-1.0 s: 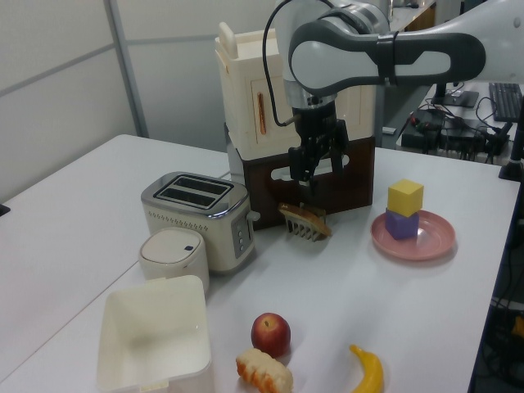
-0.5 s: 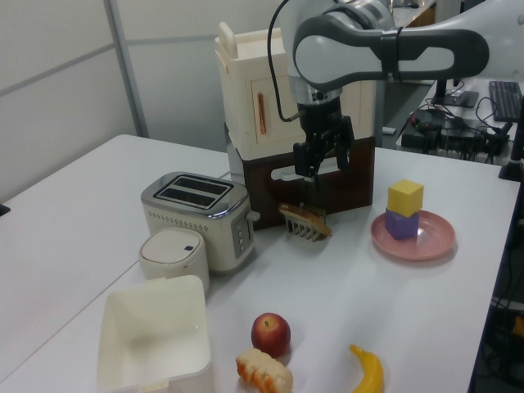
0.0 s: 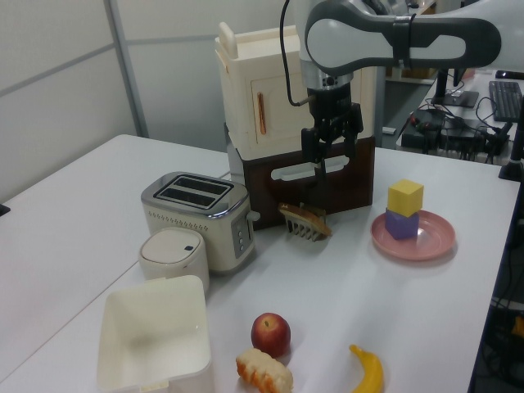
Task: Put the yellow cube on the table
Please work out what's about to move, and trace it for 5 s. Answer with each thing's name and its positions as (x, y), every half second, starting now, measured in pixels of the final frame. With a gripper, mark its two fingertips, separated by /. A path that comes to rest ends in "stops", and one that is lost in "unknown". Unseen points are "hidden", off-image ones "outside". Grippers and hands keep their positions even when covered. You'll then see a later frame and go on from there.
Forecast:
yellow cube: (405, 198) (405, 198) (405, 198) (405, 198) (405, 198) (405, 198) (405, 198) (405, 198) (405, 198) (404, 198) (384, 196)
gripper: (349, 158)/(322, 177) (349, 159)/(322, 178) (349, 161)/(322, 181) (351, 155)/(323, 173) (353, 153)/(324, 171) (363, 151)/(335, 169) (393, 135)/(366, 152) (416, 153)/(393, 169) (423, 171)/(402, 187) (420, 186)/(401, 201) (393, 186)/(382, 196)

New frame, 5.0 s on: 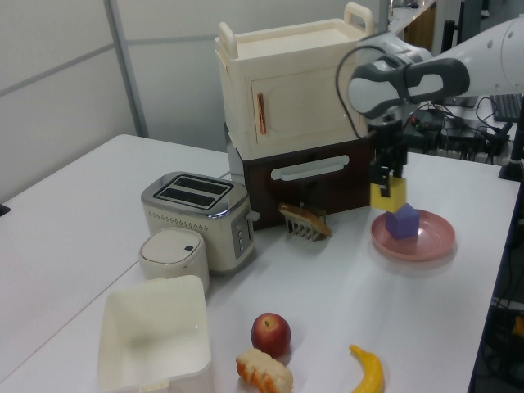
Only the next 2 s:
yellow cube: (388, 193) (336, 226) (314, 282) (326, 298) (326, 298)
gripper: (397, 186)/(386, 196) (345, 217)/(333, 230) (323, 242)/(306, 263) (314, 215)/(292, 239) (332, 164)/(308, 185)

